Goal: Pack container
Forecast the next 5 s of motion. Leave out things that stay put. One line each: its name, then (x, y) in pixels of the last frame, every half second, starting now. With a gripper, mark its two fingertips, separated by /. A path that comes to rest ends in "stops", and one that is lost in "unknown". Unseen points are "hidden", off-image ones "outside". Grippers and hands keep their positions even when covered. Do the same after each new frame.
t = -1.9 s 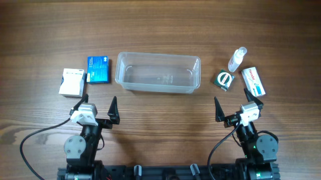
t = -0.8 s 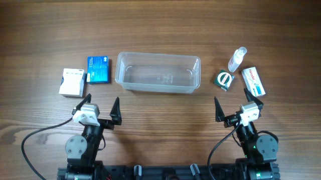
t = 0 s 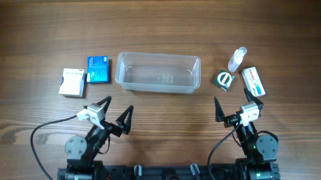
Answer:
blue box: (98, 69) (98, 69) (98, 69) (98, 69) (98, 69) (98, 69) (98, 69) (98, 69) (96, 67) (93, 60) (96, 53)
robot's left gripper: (111, 97)/(131, 106) (90, 99)/(116, 101) (83, 67)/(109, 67) (83, 59)/(108, 60) (85, 63)/(108, 63) (88, 66)/(110, 67) (90, 67)/(110, 68) (91, 68)/(110, 68) (92, 67)/(109, 68) (85, 59)/(103, 59) (96, 47)/(116, 47)

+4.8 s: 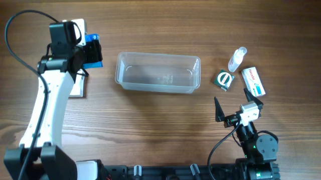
blue box: (90, 51) (107, 56) (123, 61) (134, 67) (134, 70) (134, 74) (135, 75) (135, 75) (134, 75) (132, 74) (130, 74)
clear plastic container: (158, 73) (158, 73) (158, 73) (158, 73) (158, 73) (157, 73) (156, 73) (156, 73) (156, 73) (153, 72) (151, 71)
robot's left gripper: (82, 49)/(100, 47) (120, 47)/(138, 51) (124, 56)/(142, 57) (129, 63)/(146, 65) (128, 68)/(145, 68) (126, 67)/(144, 67) (133, 66)/(139, 67) (150, 73)/(150, 73) (150, 75)/(150, 75) (142, 72)/(143, 72) (126, 56)/(133, 56)

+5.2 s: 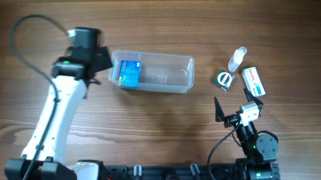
white box: hidden hidden (72, 82) (72, 82) (72, 73) (71, 63) (88, 61) (116, 64) (144, 67) (154, 71) (152, 73)
robot's left gripper: (75, 65)/(101, 58) (56, 80)/(81, 73) (62, 76)/(86, 73) (63, 80)/(86, 77) (68, 85)/(87, 82) (61, 74)/(79, 69) (90, 48)/(109, 48) (128, 51)/(146, 52) (142, 60)/(159, 62) (146, 69)/(163, 72) (145, 69)/(161, 72)

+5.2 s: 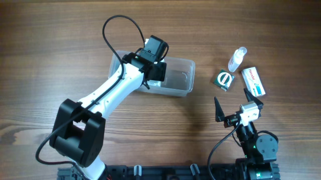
robot's left gripper: (144, 69)/(161, 71) (144, 73)/(161, 76) (143, 73)/(161, 76) (148, 75)/(150, 75) (148, 75)/(150, 76) (148, 75)/(151, 76) (141, 56)/(146, 57) (91, 61)/(107, 57) (105, 66)/(121, 66) (112, 69)/(118, 69) (115, 71)/(119, 71)

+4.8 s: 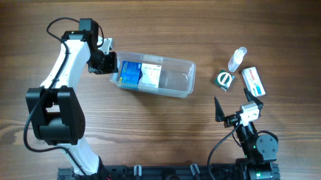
white box: (150, 77) (153, 76) (151, 69) stops
clear plastic container: (153, 75) (156, 73) (155, 66) (154, 67) stops
robot's left gripper: (114, 71)/(118, 71) (117, 74)/(119, 73) (116, 75)/(120, 74) (115, 74)/(118, 73) (114, 69)/(116, 69) (109, 70)/(120, 69) (89, 58)/(111, 50) (59, 69)/(75, 51) stops
robot's right gripper: (216, 97)/(243, 89) (216, 97)/(243, 89) (216, 97)/(243, 89) (216, 97)/(243, 89) (216, 97)/(243, 89) (216, 97)/(243, 89) (216, 97)/(243, 89) (216, 97)/(243, 89) (214, 98)/(240, 88) (228, 75)/(258, 69) (228, 48)/(256, 46)

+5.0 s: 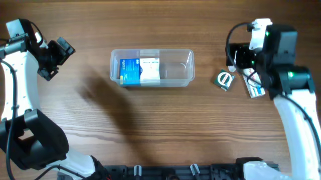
small green box with white circle: (224, 80) (224, 80) (224, 80) (224, 80) hidden hidden (224, 80) hidden hidden hidden (204, 69)
robot's right gripper: (228, 48)/(256, 46) (235, 49)/(263, 50) (231, 60)/(256, 62) (233, 76)/(258, 82) (209, 77)/(230, 85) (217, 75)/(237, 87) (216, 72)/(237, 83) (214, 76)/(234, 86) (218, 79)/(231, 84) (216, 81)/(230, 85) (208, 68)/(223, 70)

